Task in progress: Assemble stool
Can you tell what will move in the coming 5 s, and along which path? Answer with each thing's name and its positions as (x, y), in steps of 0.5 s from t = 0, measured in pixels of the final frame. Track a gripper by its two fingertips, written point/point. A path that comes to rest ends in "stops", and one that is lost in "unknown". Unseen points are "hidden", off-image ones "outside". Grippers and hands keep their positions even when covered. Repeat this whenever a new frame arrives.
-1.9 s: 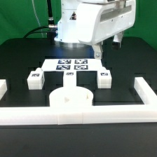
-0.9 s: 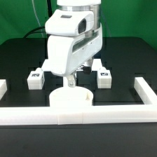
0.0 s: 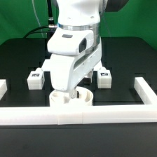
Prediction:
round white stool seat: (71, 98) (73, 97) (74, 97) (94, 97) (103, 97) (113, 96) (122, 96) (124, 96) stops
gripper: (75, 98)/(86, 86) (77, 97)/(85, 87) (78, 95)/(84, 89) (92, 94)/(96, 88) (123, 94)/(126, 88) (128, 94)/(132, 88) (124, 88)/(133, 78) (100, 81)/(112, 73) (96, 82)/(109, 73) (89, 82)/(111, 76) (90, 80)/(115, 77)

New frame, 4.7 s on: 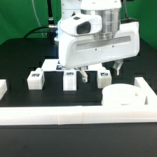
white stool leg: (104, 78) (104, 78) (104, 78) (104, 78) (104, 78) (104, 78) (104, 77) (106, 64) (109, 64) (112, 65) (117, 64)
gripper: (89, 81)/(112, 76) (92, 79)/(118, 77) (92, 78)/(118, 76) (93, 76)/(117, 75) (91, 79)/(115, 78) (93, 80)/(112, 79) (98, 78)/(110, 78) (99, 66)/(112, 65) (102, 64)/(115, 62) (105, 63)/(120, 62) (111, 55)/(126, 53)

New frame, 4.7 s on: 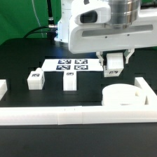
white stool leg: (113, 65) (120, 64) (126, 64) (130, 68) (134, 73) (139, 76) (137, 79) (134, 82) (134, 82) stops
gripper: (106, 64)/(121, 63) (112, 57)/(128, 56) (121, 57)/(137, 55) (123, 63)/(139, 61) (126, 69)/(141, 67) (131, 69)/(146, 67) (130, 74)/(144, 73) (128, 76)/(143, 74) (123, 76)/(151, 72) (124, 67)/(153, 63) (122, 68)/(152, 65)

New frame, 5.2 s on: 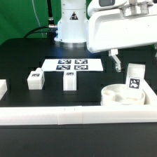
white stool leg: (135, 82) (135, 82) (135, 82) (135, 82) (135, 83) (136, 83) (138, 82) (141, 82) (143, 82) (145, 82) (146, 82)
gripper: (124, 70)/(154, 66) (125, 70)/(154, 64) (121, 70)/(152, 66) (122, 71)/(154, 71) (121, 74)/(152, 74) (129, 74)/(145, 74) (133, 73)/(147, 75) (137, 72)/(148, 76) (143, 73)/(147, 77) (146, 72)/(147, 78) (149, 61)/outside

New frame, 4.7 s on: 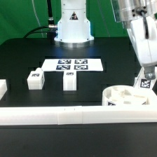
white stool leg: (146, 82) (146, 82) (146, 82) (146, 82) (146, 82) (146, 82) (146, 82) (145, 82) (145, 83) (144, 84) (143, 84)
gripper: (146, 69)/(151, 77) (146, 63)/outside (141, 64)/outside (140, 66)/outside (138, 71)/outside (140, 73)/outside (143, 77)/(155, 69) (143, 78)/(144, 70) (141, 77)/(141, 73) (138, 77)/(144, 73) (135, 78)/(146, 74)

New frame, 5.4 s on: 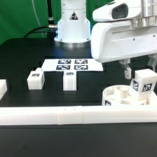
white stool leg: (143, 85) (140, 84) (137, 84) (136, 83) stops
gripper: (134, 77)/(148, 74) (132, 75)/(149, 74) (134, 75)/(149, 75) (136, 74)/(149, 75) (143, 73)/(150, 76) (144, 74)/(146, 78) (144, 70)/(150, 77) (144, 66)/outside (142, 62)/outside (139, 64)/outside (138, 65)/outside

